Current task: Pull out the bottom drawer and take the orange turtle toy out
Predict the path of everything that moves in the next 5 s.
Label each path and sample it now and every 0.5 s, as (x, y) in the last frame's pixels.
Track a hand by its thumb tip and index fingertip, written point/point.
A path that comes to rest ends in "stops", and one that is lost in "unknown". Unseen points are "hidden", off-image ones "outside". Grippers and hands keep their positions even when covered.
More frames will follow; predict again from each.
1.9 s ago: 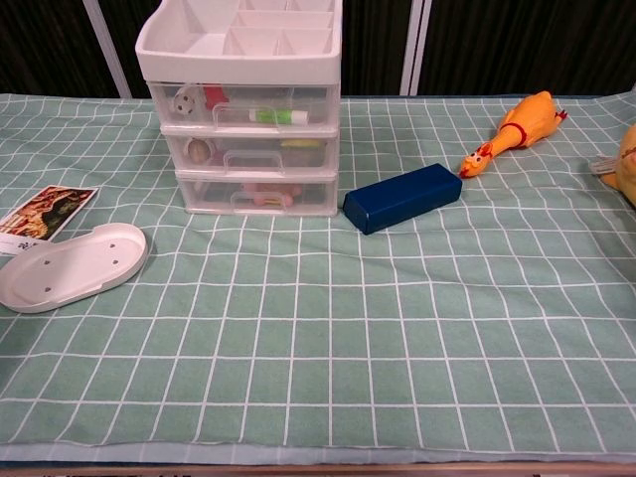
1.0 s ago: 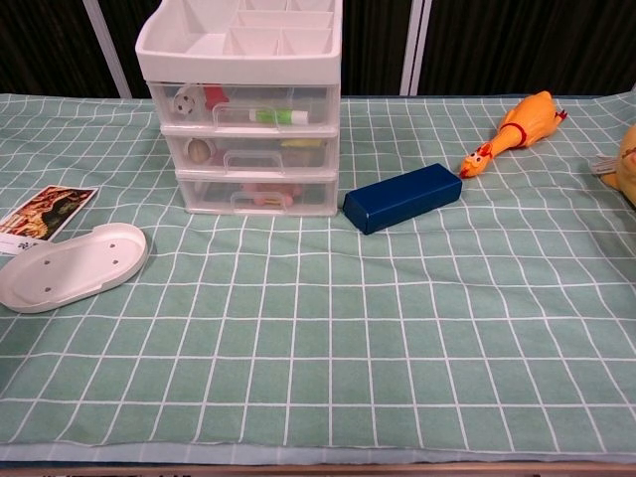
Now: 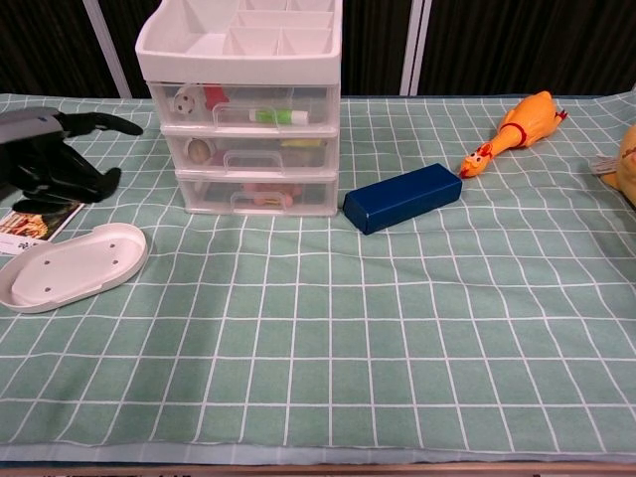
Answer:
orange and pink turtle toy: (271, 193) (271, 193) (271, 193) (271, 193) (271, 193) (274, 192) (279, 196) (282, 202) (281, 204) stops
clear plastic drawer: (262, 173) (262, 173) (262, 173) (262, 173) (262, 173) (264, 173) (268, 179) (269, 187) (268, 190) stops
black robot hand: (140, 131)/(117, 172) (213, 189)/(201, 210) (247, 203)/(243, 216) (264, 207)/(263, 211) (273, 208)/(270, 208) (281, 207)/(278, 206) (290, 213)/(284, 213) (283, 223)/(281, 228) (263, 214)/(263, 238) (237, 189)/(234, 236) (214, 209)/(206, 243)

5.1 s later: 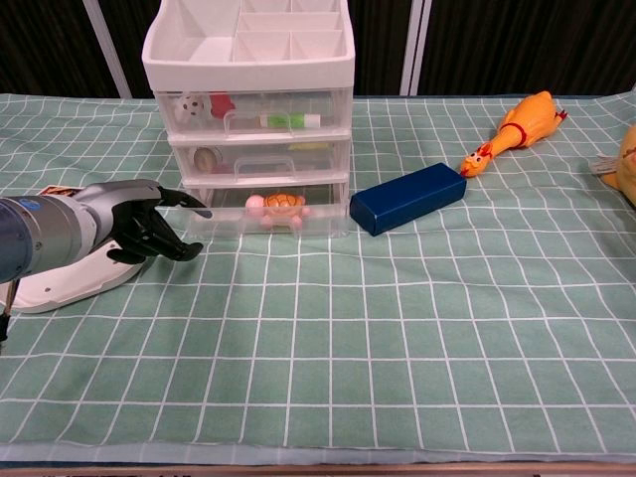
orange and pink turtle toy: (279, 208) (268, 244) (251, 261) (251, 261) (251, 261) (253, 261) (259, 261) (239, 252) (189, 231) (124, 276) (122, 315)
clear plastic drawer: (267, 194) (258, 233) (243, 246) stops
white drawer cabinet: (258, 105) (258, 104) (241, 112) stops
black robot hand: (210, 216)/(201, 245) (187, 249)/(169, 263) (169, 238)/(150, 264) (187, 200)/(175, 225) (210, 221)/(205, 241) (225, 238)/(219, 255) (234, 240)/(229, 253) (214, 229)/(209, 240) (161, 205)/(154, 216) (97, 249)/(88, 260) (99, 252)/(76, 302)

